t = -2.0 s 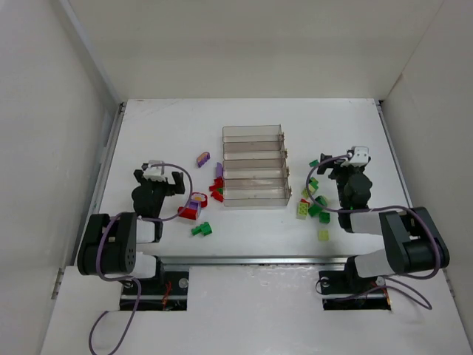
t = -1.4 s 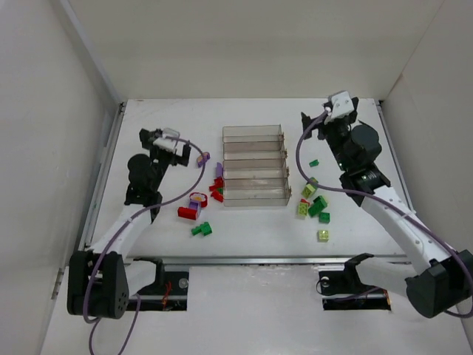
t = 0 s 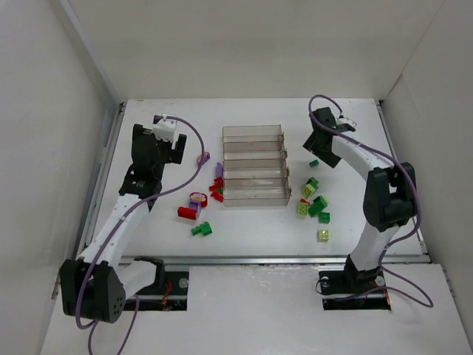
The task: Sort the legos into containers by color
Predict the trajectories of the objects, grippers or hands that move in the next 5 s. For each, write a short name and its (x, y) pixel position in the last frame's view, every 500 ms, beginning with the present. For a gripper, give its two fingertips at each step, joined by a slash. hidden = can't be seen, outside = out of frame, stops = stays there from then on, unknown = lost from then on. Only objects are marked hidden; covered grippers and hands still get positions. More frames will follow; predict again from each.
small dark green brick: (314, 163) (315, 163) (316, 164) hidden hidden (267, 138) stops
purple brick with orange print: (203, 158) (203, 158) (203, 158) (203, 158) (203, 158) (203, 158) (203, 158) (203, 158) hidden (221, 129) (245, 144)
robot's left gripper: (145, 136)/(175, 143) (149, 138)/(177, 144) (142, 138)/(171, 143) (142, 139)/(170, 145) (150, 145)/(176, 154) (157, 147)/(182, 159) (191, 139)/(205, 150) (200, 156)/(209, 162) (200, 156)/(203, 159) (219, 126)/(221, 132) (248, 144)/(249, 149)
robot's right gripper: (312, 151)/(330, 163) (310, 161)/(325, 174) (315, 161)/(319, 165) (309, 142)/(312, 143) (265, 119)/(269, 119) (258, 126)/(280, 125) (256, 109)/(279, 108) (270, 106)/(292, 107) (267, 106)/(289, 108) (279, 105)/(301, 107) (290, 114)/(310, 118)

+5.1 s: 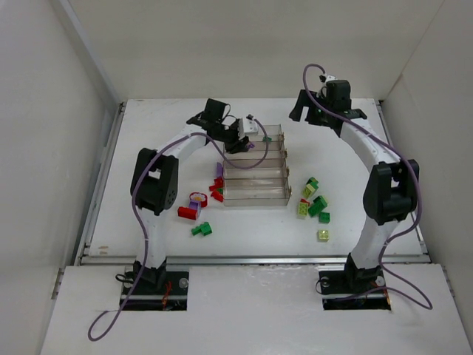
red flower-print brick: (199, 199) (199, 199) (199, 199) (199, 199) (199, 199) (200, 200) hidden (208, 213) (206, 199) (223, 153) (225, 151)
purple scalloped round brick: (194, 208) (194, 208) (194, 208) hidden hidden (191, 207) (193, 211) (197, 216) hidden hidden (222, 155)
robot's left gripper: (248, 142)/(249, 150) (244, 128)/(251, 148) (191, 149)/(200, 167) (198, 189)/(209, 211) (191, 192)/(204, 208) (198, 196)/(199, 198) (191, 203)/(204, 221) (197, 212)/(201, 218) (195, 196)/(199, 203) (212, 158)/(216, 167) (215, 157)/(219, 166)
robot's right gripper: (290, 115)/(310, 119) (289, 115)/(308, 117) (270, 131)/(290, 130) (256, 146)/(277, 143) (259, 152)/(282, 149) (260, 152)/(283, 148) (260, 152)/(283, 148) (260, 152)/(283, 148) (257, 151)/(280, 147) (229, 158)/(241, 147) (224, 164)/(228, 160)

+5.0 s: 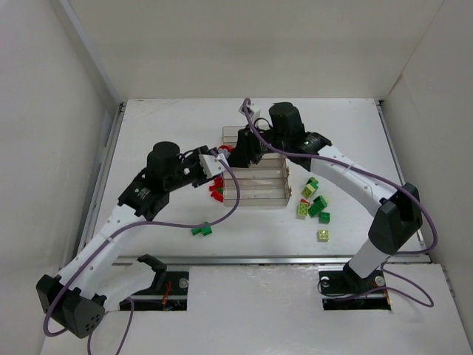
red flower-print brick: (225, 151) hidden hidden hidden hidden (264, 173) stops
purple scalloped round brick: (222, 155) hidden hidden hidden hidden (237, 98) (240, 98) (238, 102) (242, 102) (238, 109) (242, 131)
long red brick: hidden hidden hidden hidden hidden (238, 111) (241, 110) (240, 112) (245, 114) (249, 156) (250, 167)
robot's left gripper: (215, 157)/(219, 166) (212, 166)/(216, 174) (208, 169)/(214, 176) (207, 164)/(213, 170) (223, 126)/(230, 131) (233, 95)/(241, 98) (236, 97)/(244, 100) (234, 102)/(242, 105) (237, 100)/(245, 102) (234, 107)/(242, 109) (237, 130)/(244, 133)
robot's right gripper: (224, 164)/(228, 160) (235, 151)/(241, 149) (254, 169)/(260, 163) (249, 171)/(267, 154) (247, 143)/(266, 130) (240, 120)/(257, 114) (231, 117)/(245, 114) (233, 115)/(239, 114) (236, 120)/(243, 120) (249, 160)/(257, 160) (249, 167)/(269, 167)

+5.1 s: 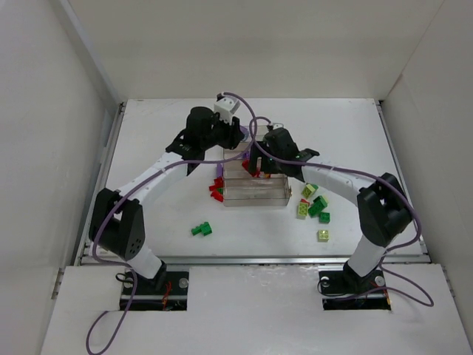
purple scalloped round brick: (242, 133) (247, 146) (250, 152) (249, 152) (248, 152) (249, 152) (250, 152) stops
long red brick: (251, 168) (234, 174) stops
purple curved brick: (220, 170) (220, 170) (220, 170) (220, 170) (220, 170) (218, 170) (216, 169) hidden hidden (236, 157) (236, 158)
robot's left gripper: (237, 131)/(244, 135) (243, 150)/(249, 154) (240, 149)/(250, 156) (233, 147)/(246, 155) (212, 153)/(220, 157) (213, 165)/(222, 169) (212, 169)/(218, 171) (209, 164)/(213, 166) (230, 137)/(234, 140) (228, 139)/(239, 149) (207, 180)/(212, 192)
robot's right gripper: (249, 167)/(269, 167) (265, 148)/(287, 150) (266, 148)/(288, 150) (264, 149)/(286, 150) (264, 147)/(286, 148) (267, 145)/(289, 146) (269, 145)/(292, 147) (270, 146)/(293, 147) (276, 145)/(299, 146) (278, 148)/(300, 149) (275, 151)/(297, 151)

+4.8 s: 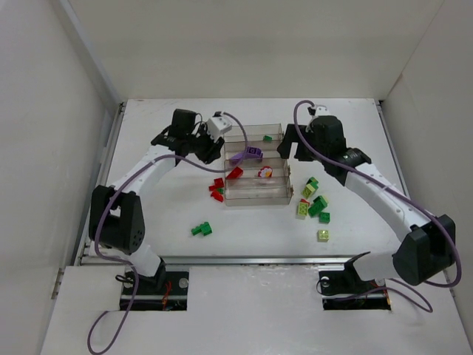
long dark green brick: (197, 230) (197, 230) hidden hidden hidden hidden hidden hidden (212, 120) (219, 125) (230, 133)
square dark green brick: (206, 229) (206, 229) (206, 229) (207, 227) (216, 179) hidden hidden hidden hidden hidden hidden
robot's left gripper: (216, 150)/(221, 156) (203, 192)/(205, 211) (199, 220)/(198, 238) (200, 226)/(200, 229) (207, 170)/(209, 174) (222, 135)/(224, 138) (225, 135)/(227, 138) (215, 124)/(218, 126) (207, 123)/(210, 125) (216, 131)/(219, 133) (229, 128)/(231, 130)
robot's right gripper: (278, 148)/(301, 149) (269, 155)/(291, 154) (263, 160)/(285, 158) (264, 158)/(287, 155) (260, 145)/(283, 142) (229, 143)/(246, 136) (226, 138)/(235, 134) (229, 142)/(235, 139) (253, 124)/(261, 124) (261, 134)/(273, 135) (258, 133)/(279, 134)

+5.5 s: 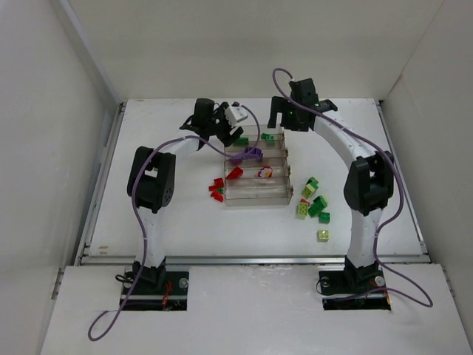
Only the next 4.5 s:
small red sloped brick: (217, 196) (217, 196) (217, 196) (217, 196) hidden (215, 197) (221, 173) (237, 171) (250, 177) (250, 177)
robot's left gripper: (231, 121)/(240, 137) (221, 103)/(236, 117) (201, 161)/(212, 179) (209, 178)/(213, 197) (219, 190)/(216, 201) (222, 196)/(221, 198) (215, 176)/(215, 178) (239, 159)/(239, 168) (222, 146)/(223, 153) (210, 175)/(210, 187)
robot's right gripper: (270, 126)/(291, 129) (301, 131)/(324, 137) (304, 160)/(326, 169) (292, 158)/(315, 165) (291, 155)/(314, 162) (292, 155)/(315, 162) (292, 155)/(315, 161) (291, 157)/(315, 162) stops

